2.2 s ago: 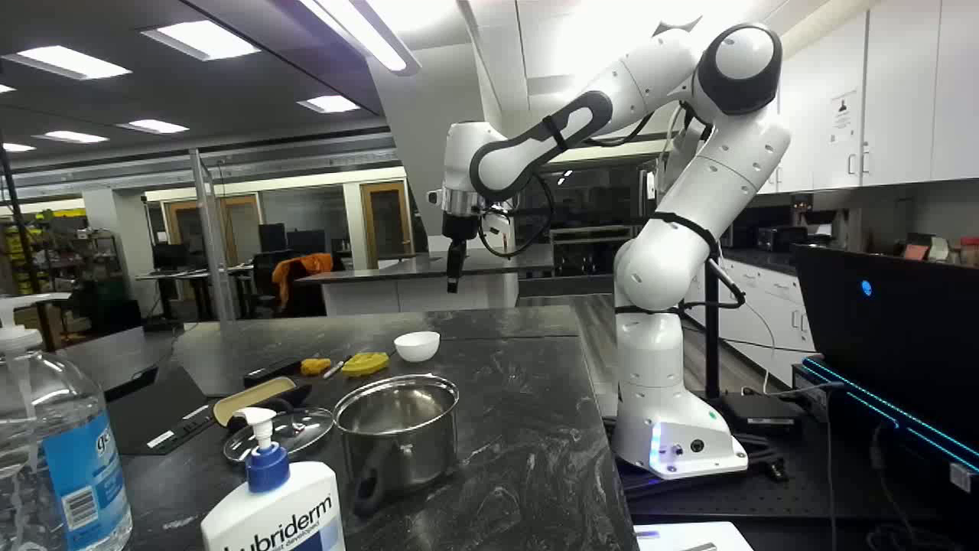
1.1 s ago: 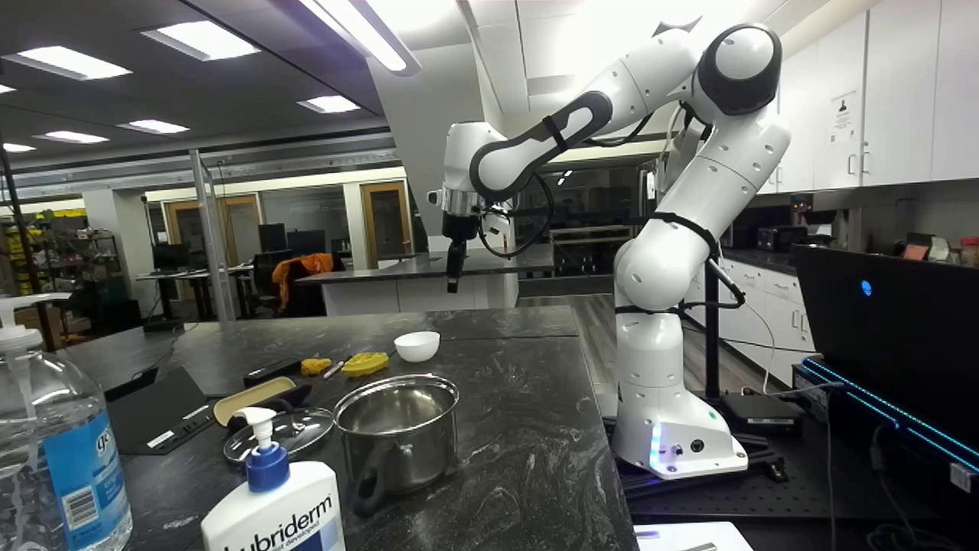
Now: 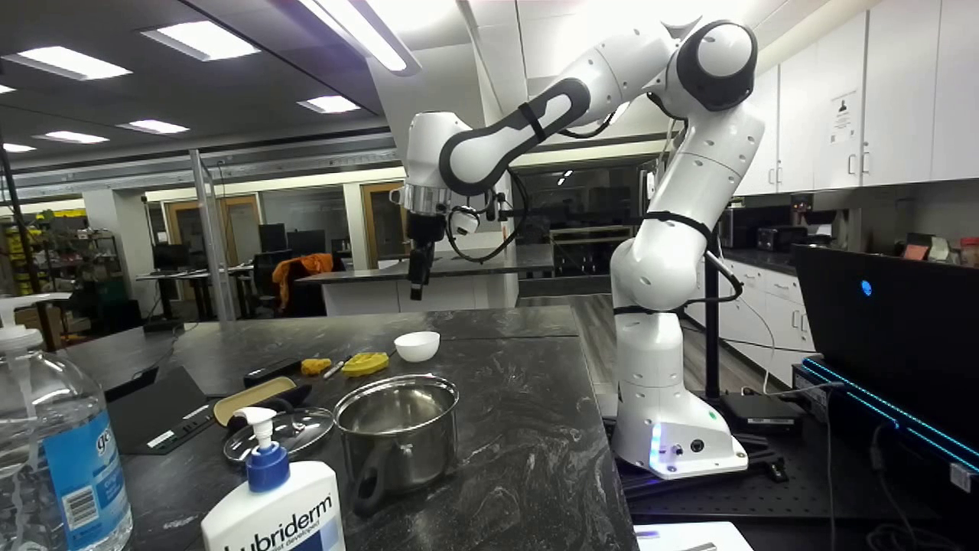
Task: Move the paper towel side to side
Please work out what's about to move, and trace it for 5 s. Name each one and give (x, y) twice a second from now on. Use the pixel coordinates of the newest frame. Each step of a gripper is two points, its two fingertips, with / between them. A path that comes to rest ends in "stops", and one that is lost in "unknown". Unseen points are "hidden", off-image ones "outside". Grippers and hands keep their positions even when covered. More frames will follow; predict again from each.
gripper: (422, 284)/(416, 298) (401, 305)/(392, 318) (401, 326)/(387, 340) (405, 337)/(388, 353) (416, 344)/(397, 361) (435, 360)/(418, 378) (434, 372)/(418, 392) (434, 377)/(416, 397) (435, 377)/(415, 397) (437, 377)/(418, 397) (434, 388)/(419, 407)

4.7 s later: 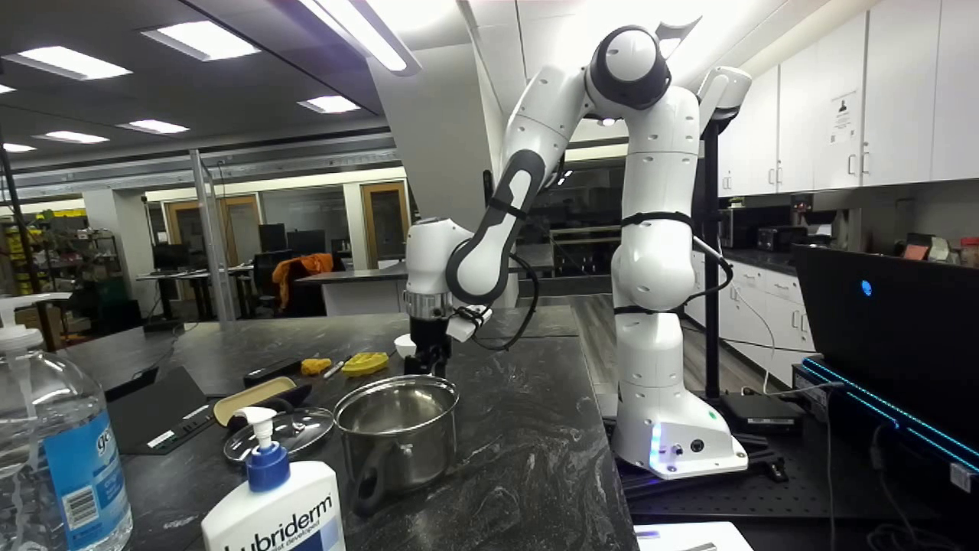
gripper: (438, 381)/(418, 401) (432, 390)/(420, 405) (426, 396)/(424, 398) (425, 397)/(424, 399) (425, 422)/(425, 424) (425, 420)/(424, 423) (436, 399)/(434, 401) (437, 397)/(436, 399) (428, 413)/(427, 415) (412, 397)/(411, 399) (420, 384)/(419, 386)

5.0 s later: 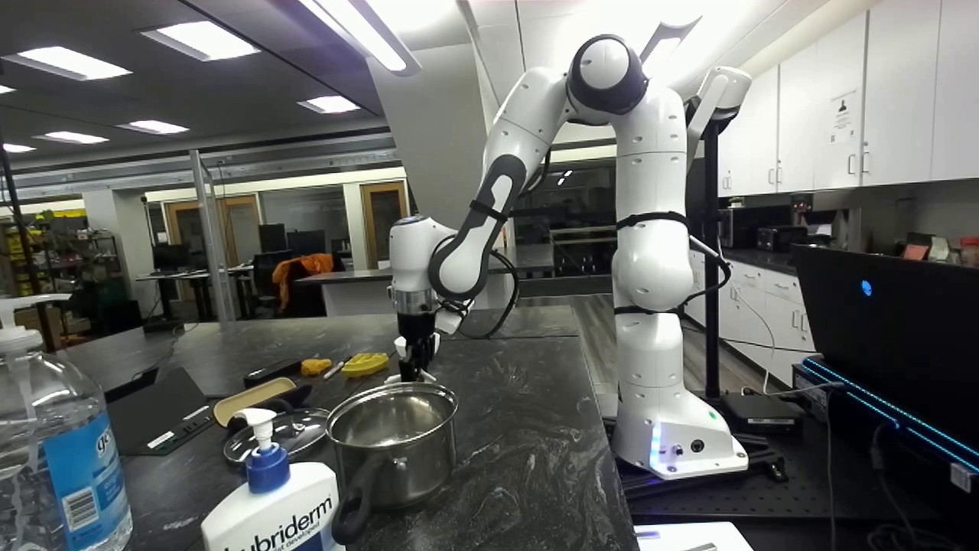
white paper towel: (410, 386) (407, 395) hidden (392, 387) hidden hidden hidden (379, 394) (383, 384) (376, 391) (363, 404)
gripper: (420, 384)/(419, 386) (416, 397)/(415, 399) (401, 409)/(401, 412) (402, 387)/(401, 390) (414, 381)/(413, 383) (402, 401)/(402, 404) (388, 408)/(388, 411) (396, 391)/(396, 393) (402, 378)/(401, 380) (388, 386)/(388, 388) (372, 402)/(371, 405)

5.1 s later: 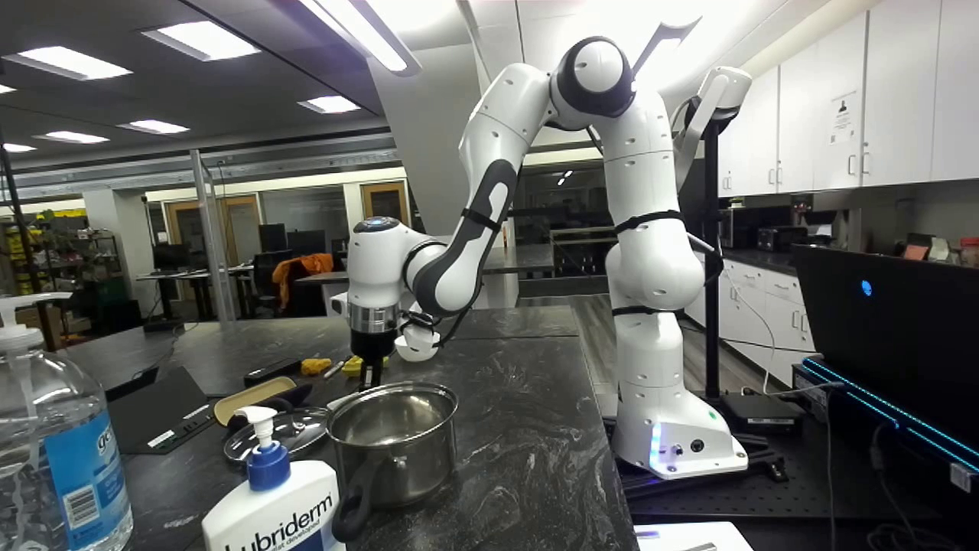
white paper towel: (359, 407) (366, 396) (372, 384) (376, 374) (356, 383) (346, 386) (349, 383) (349, 392) stops
gripper: (370, 404)/(369, 407) (378, 393)/(377, 396) (400, 368)/(399, 370) (392, 368)/(391, 371) (363, 378)/(362, 380) (361, 381)/(359, 383) (368, 378)/(366, 380) (372, 378)/(366, 385) (378, 372)/(359, 390) (384, 356)/(364, 378) (394, 323)/(374, 342)

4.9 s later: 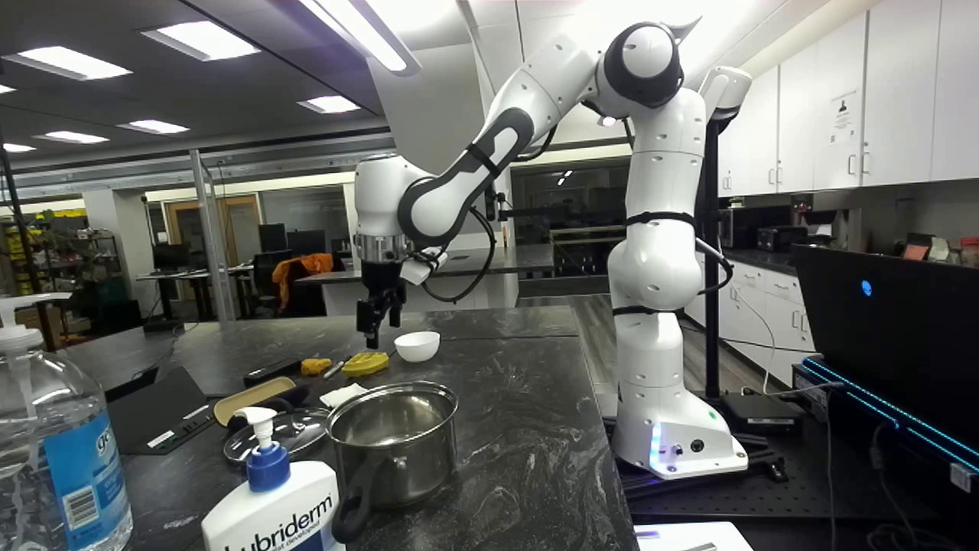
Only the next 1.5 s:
gripper: (392, 327)/(373, 347) (413, 306)/(395, 324) (438, 306)/(422, 324) (442, 306)/(427, 324)

